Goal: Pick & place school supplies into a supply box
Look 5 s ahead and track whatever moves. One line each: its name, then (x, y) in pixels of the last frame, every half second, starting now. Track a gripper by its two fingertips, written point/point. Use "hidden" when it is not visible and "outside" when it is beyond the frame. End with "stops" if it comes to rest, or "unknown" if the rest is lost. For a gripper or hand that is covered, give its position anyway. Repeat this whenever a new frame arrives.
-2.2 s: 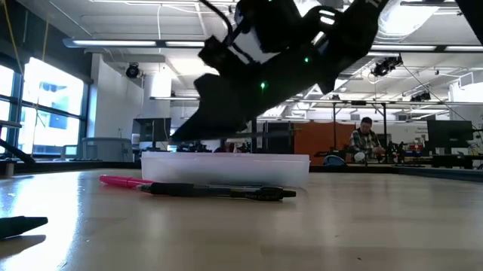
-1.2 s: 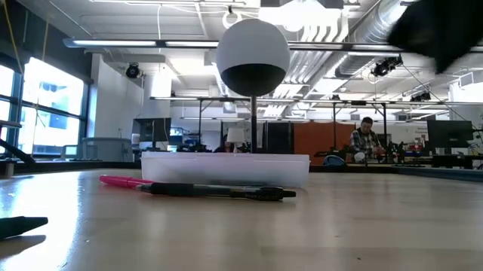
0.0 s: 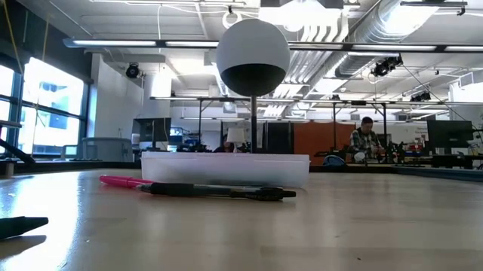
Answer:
orange pencil: hidden hidden hidden (416, 186) (401, 187) (370, 151) (312, 107) (235, 123) hidden hidden hidden
robot's right gripper: outside outside outside (386, 192)/(385, 191) (374, 196)/(374, 195) (373, 167)/(373, 167) (287, 91)/(287, 91) (226, 140)/(226, 140) (223, 157)/(224, 156) (334, 124)/(332, 124) outside

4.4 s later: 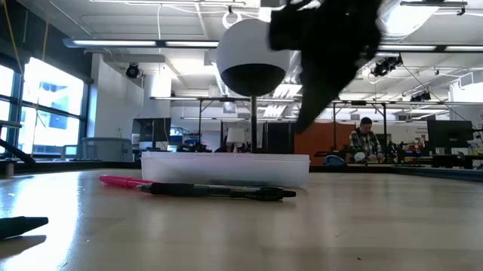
robot's right gripper: (293, 132)/(293, 133) outside outside outside outside outside outside outside outside outside (384, 104)/(384, 104)

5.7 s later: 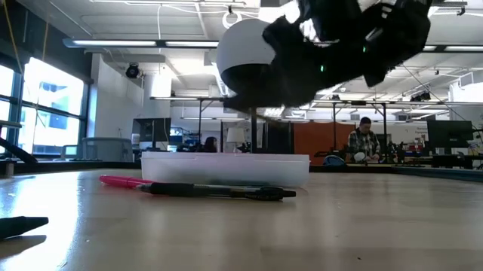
dark green marker: (15, 227) (15, 227) (15, 227) (15, 227) (15, 227) (15, 227) (15, 227) (15, 227) (15, 217) (15, 205) (15, 193)
robot's left gripper: outside outside outside outside outside outside outside outside (24, 220)/(24, 220) (179, 133)/(179, 133) (176, 78)/(178, 77)
robot's right gripper: (223, 103)/(223, 103) (218, 113)/(220, 112) (218, 115)/(220, 115) (220, 119)/(221, 118) (220, 119)/(221, 118) (219, 117)/(221, 117) (225, 131)/(226, 130) (225, 132)/(226, 131) (216, 100)/(217, 101) (292, 41)/(287, 45) (331, 33)/(325, 38)

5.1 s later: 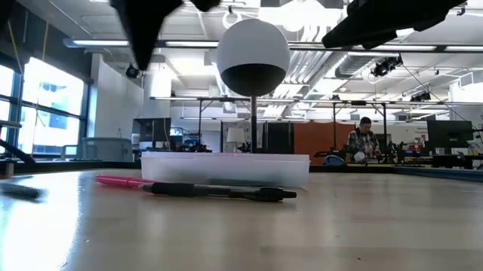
dark green marker: (15, 190) (12, 187) (7, 184) (4, 183) hidden hidden hidden hidden hidden hidden (157, 99)
robot's left gripper: (146, 70)/(148, 70) (20, 56)/(22, 57) (18, 116)/(32, 129) outside/(7, 154) (10, 188)/(19, 189) (9, 193)/(11, 199) (35, 195)/(36, 195) (46, 196)/(49, 196) (51, 198)/(53, 199) (72, 180)/(73, 179) (202, 121)/(205, 121)
robot's right gripper: (332, 34)/(325, 39) (334, 30)/(327, 36) (339, 14)/(330, 24) (332, 18)/(325, 26) (334, 19)/(325, 27) (339, 16)/(329, 24) (339, 14)/(330, 23) (355, 1)/(343, 11) outside/(347, 8) outside/(346, 7) outside/(344, 2)

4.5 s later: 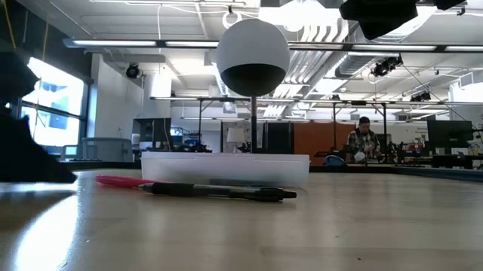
translucent plastic supply box: (226, 169) (226, 169) (226, 169) (226, 169) (226, 169) (216, 169) stops
dark green marker: hidden (157, 99) (226, 132) (223, 178) (223, 178) (214, 178) stops
black retractable pen: (218, 191) (218, 191) (218, 191) (218, 191) (218, 191) (214, 191) (212, 190) (216, 181) (220, 172) hidden hidden
robot's left gripper: (72, 180)/(73, 179) (202, 121)/(205, 121) (250, 139)/(255, 138) (259, 140)/(265, 139) (267, 116)/(270, 116) (249, 56)/(250, 56) outside outside outside outside outside
robot's right gripper: outside/(346, 7) outside/(344, 2) (336, 49)/(326, 55) (250, 157)/(250, 157) (245, 165)/(246, 165) (230, 199)/(232, 195) (243, 250)/(245, 244) (232, 104)/(234, 102) (216, 159)/(219, 157) (216, 122)/(212, 123) (213, 185)/(213, 180)

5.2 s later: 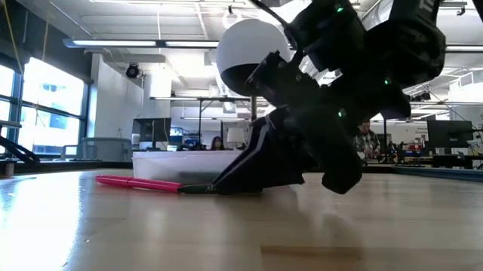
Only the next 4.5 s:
dark marker with white lettering: (221, 188) (220, 189) (219, 114) hidden hidden hidden hidden hidden hidden hidden
robot's right gripper: (216, 192)/(215, 186) (216, 192)/(216, 191) (213, 116)/(213, 116) (220, 141)/(221, 140) (191, 97)/(194, 98) (148, 157)/(159, 155) (152, 171)/(160, 171) (157, 153)/(164, 153) (195, 181)/(203, 178) (180, 201)/(189, 199)

